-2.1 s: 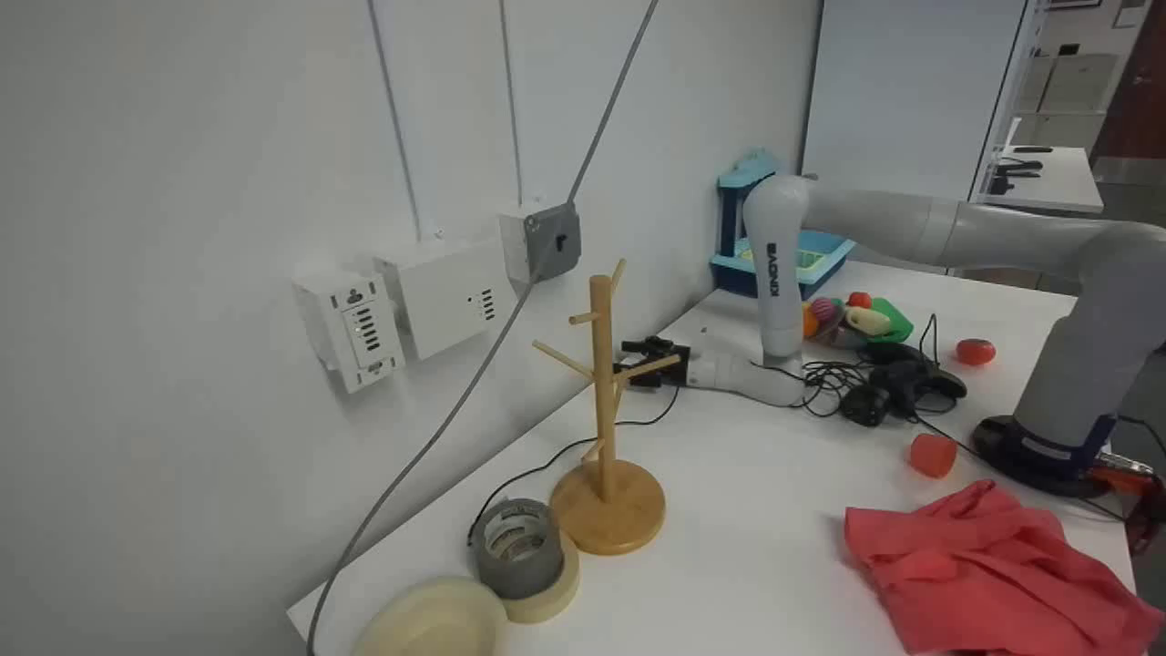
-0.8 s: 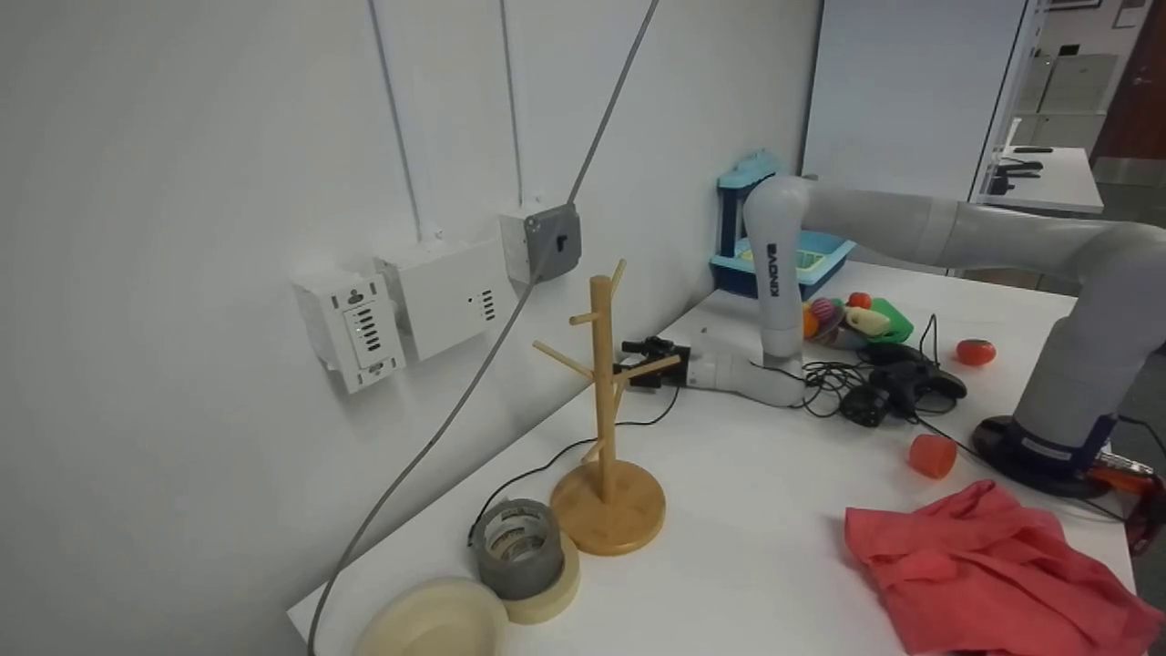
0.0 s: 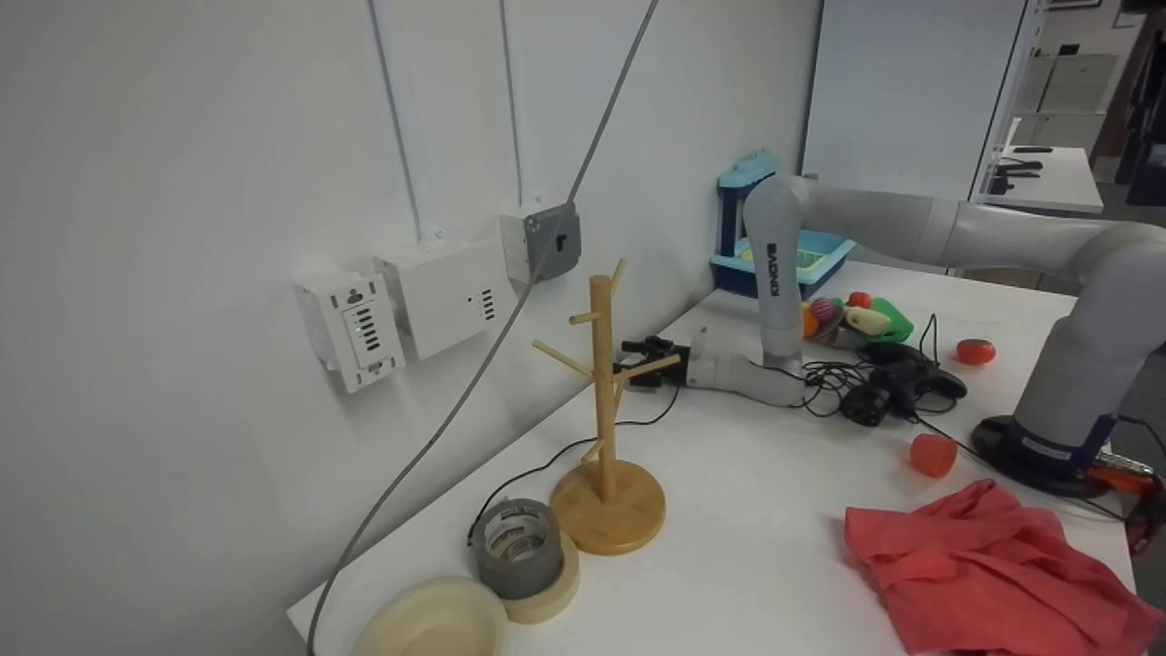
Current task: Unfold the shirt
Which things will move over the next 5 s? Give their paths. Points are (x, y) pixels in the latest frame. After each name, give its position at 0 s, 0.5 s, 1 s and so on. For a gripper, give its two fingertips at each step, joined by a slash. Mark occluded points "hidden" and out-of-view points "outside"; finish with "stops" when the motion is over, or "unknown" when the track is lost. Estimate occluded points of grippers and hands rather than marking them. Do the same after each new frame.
red shirt: (995, 579) (995, 579) (995, 579) (995, 579) (995, 579) (991, 580) (983, 581) (962, 582) (893, 585) (849, 592) (849, 592)
gripper: (1136, 181)/(1148, 203) (1028, 273)/(999, 316) (1017, 343)/(973, 385) (1026, 364)/(983, 409) (1077, 454)/(1045, 507) (1058, 515)/(1031, 564) (1049, 555)/(1021, 602) (996, 563)/(969, 609) (918, 556)/(893, 605) (878, 571)/(859, 629) (897, 559)/(888, 624)

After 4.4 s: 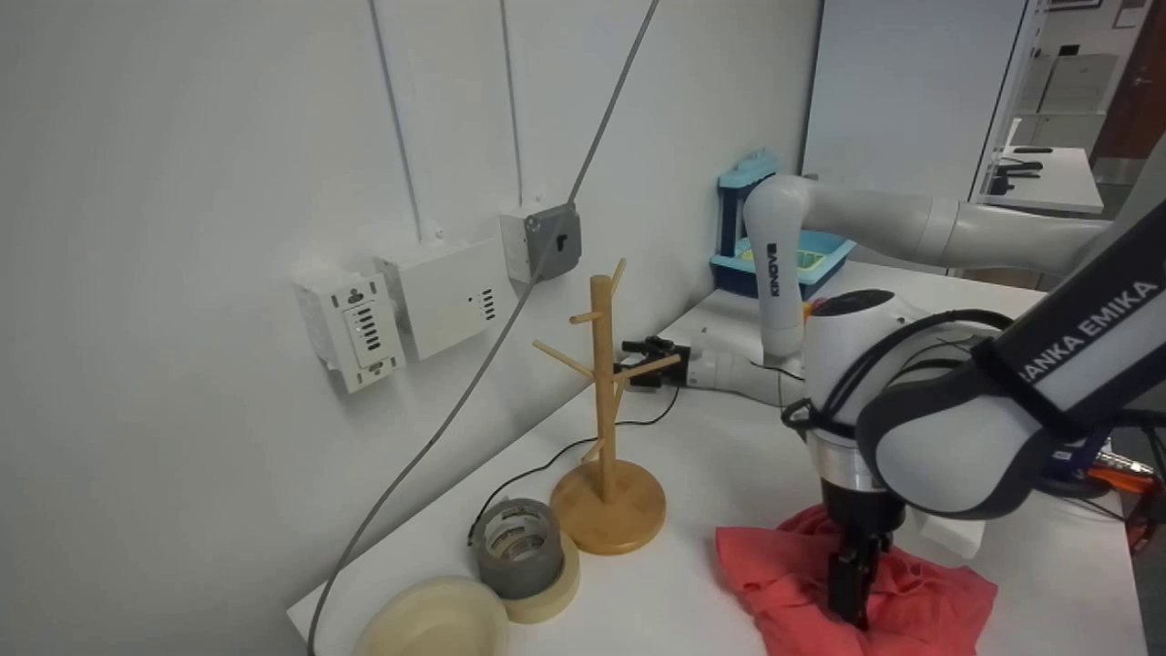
red shirt: (849, 592) (849, 592) (849, 592) (849, 592) (849, 592) (849, 592) (849, 592) (849, 591) (846, 595) (838, 603) (827, 612)
gripper: (879, 569)/(858, 624) (890, 566)/(878, 630) (926, 525)/(921, 593) (959, 521)/(959, 593) (934, 537)/(931, 608) (922, 554)/(917, 624) (925, 586)/(921, 632) (918, 594)/(918, 601) (909, 593)/(909, 602) (838, 611)/(839, 620) (779, 593)/(782, 648)

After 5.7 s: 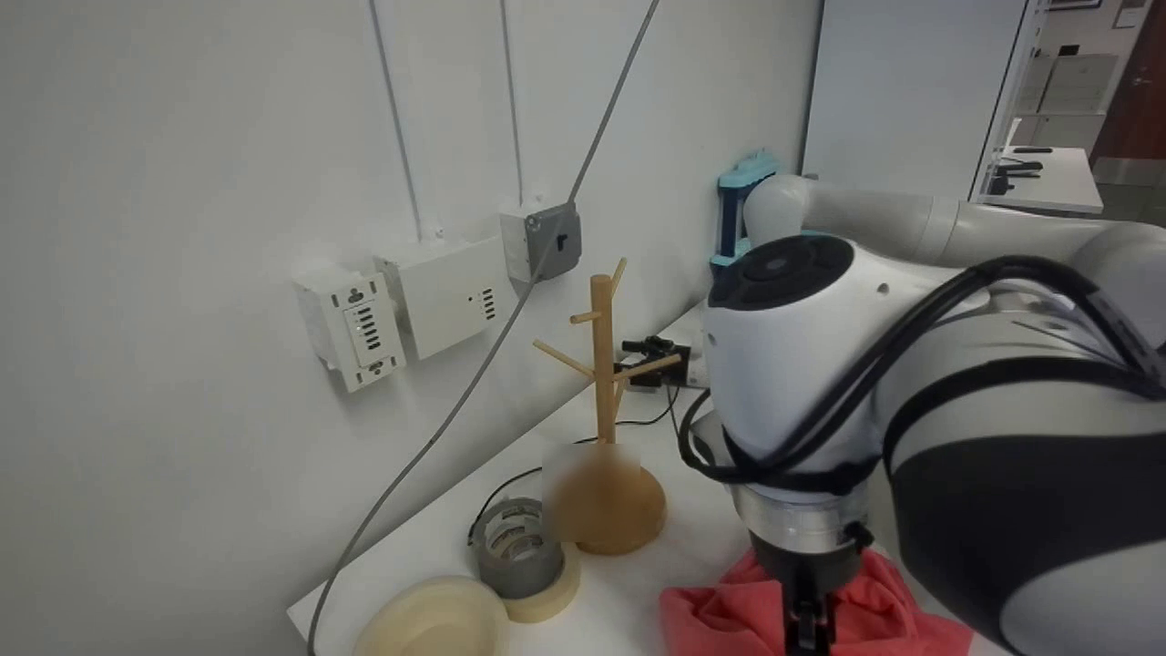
red shirt: (813, 623) (813, 628) (810, 633) (809, 636) (805, 638) (794, 641) hidden (769, 642) (769, 635) stops
gripper: (808, 574)/outside (873, 607)/outside (879, 652)/outside outside outside (754, 646)/(754, 650) (684, 610)/(684, 614) (669, 580)/(667, 620) (728, 557)/(725, 654) (740, 528)/(721, 616) (754, 540)/(712, 605)

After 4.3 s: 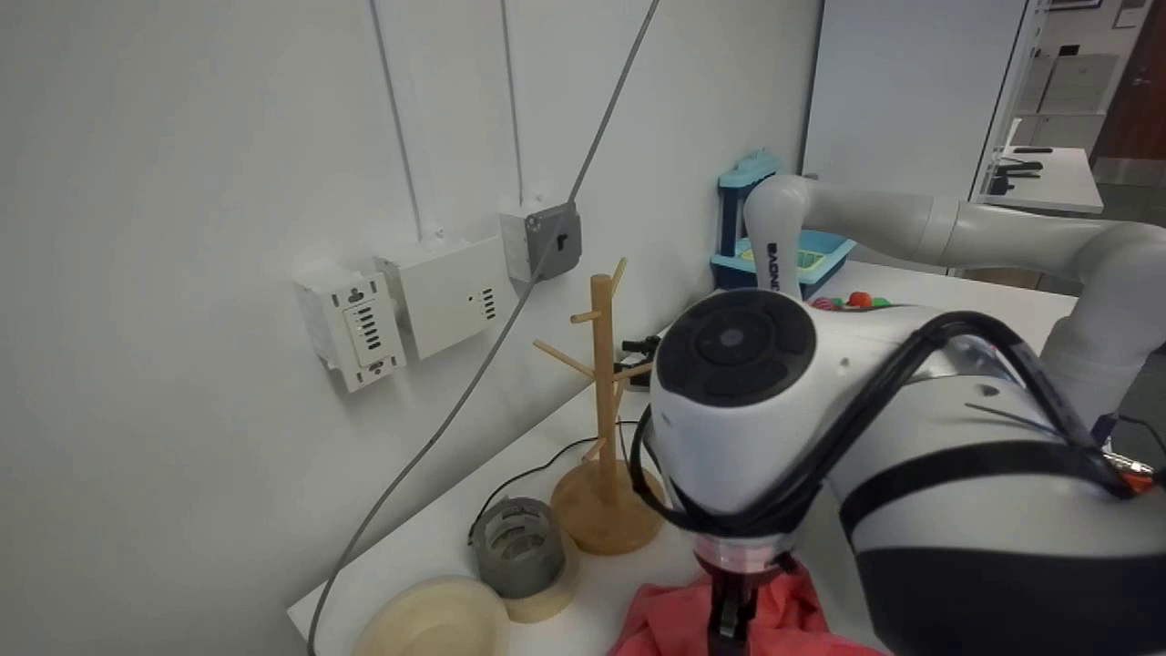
gripper: (743, 538)/(732, 633) (748, 531)/(714, 604) (758, 563)/(704, 613) (754, 593)/(691, 631) (727, 605)/(688, 623) (678, 613)/(674, 615) outside outside outside (802, 581)/outside (846, 592)/(840, 649)

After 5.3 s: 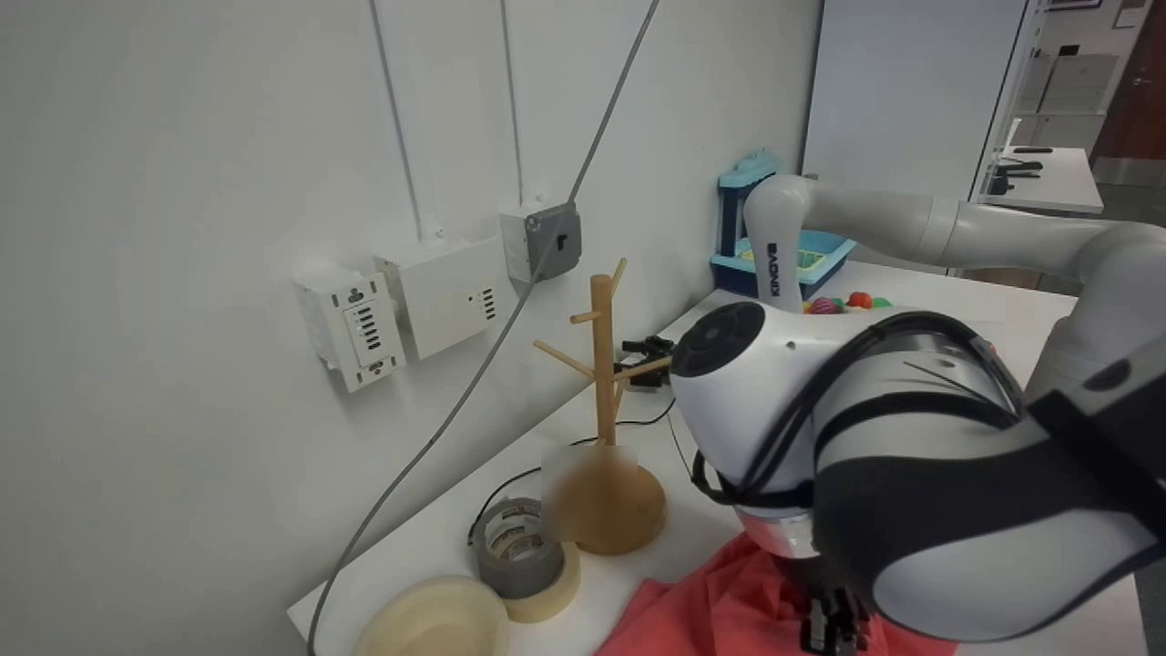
red shirt: (780, 616) (780, 614) (780, 614) (798, 616) (831, 616) (808, 595) (794, 585) (785, 582) (781, 575) stops
gripper: (857, 611)/(854, 640) (873, 623)/(873, 624) (942, 627)/(942, 629) (1078, 641)/(1079, 643) (1044, 582)/(1044, 584) (931, 449)/(930, 450) (857, 378)/(857, 380) (818, 334)/(817, 335) (804, 302)/(803, 303) (818, 298)/(802, 307) (849, 310)/(789, 336)

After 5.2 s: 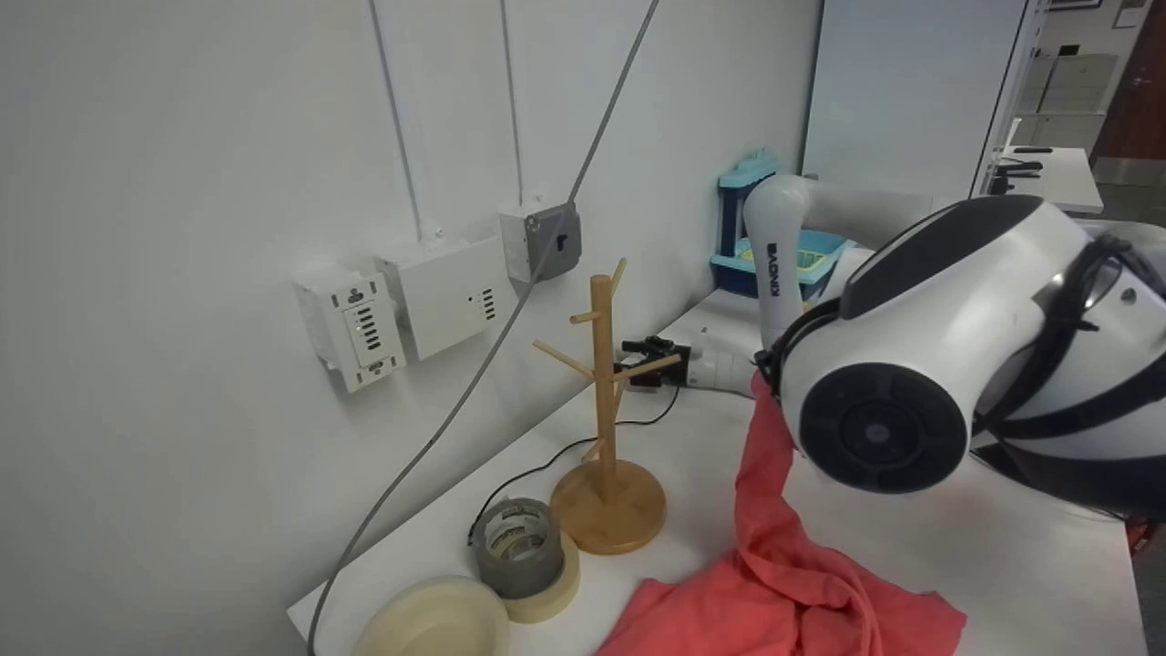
gripper: (859, 313)/(784, 344) (852, 354)/(779, 388) (817, 408)/(755, 449) (889, 432)/(838, 470) (910, 497)/(868, 541) (918, 508)/(881, 554) (896, 536)/(862, 591) (863, 557)/(831, 610) (841, 568)/(810, 615) (829, 589)/(810, 617) (814, 590)/(813, 593)

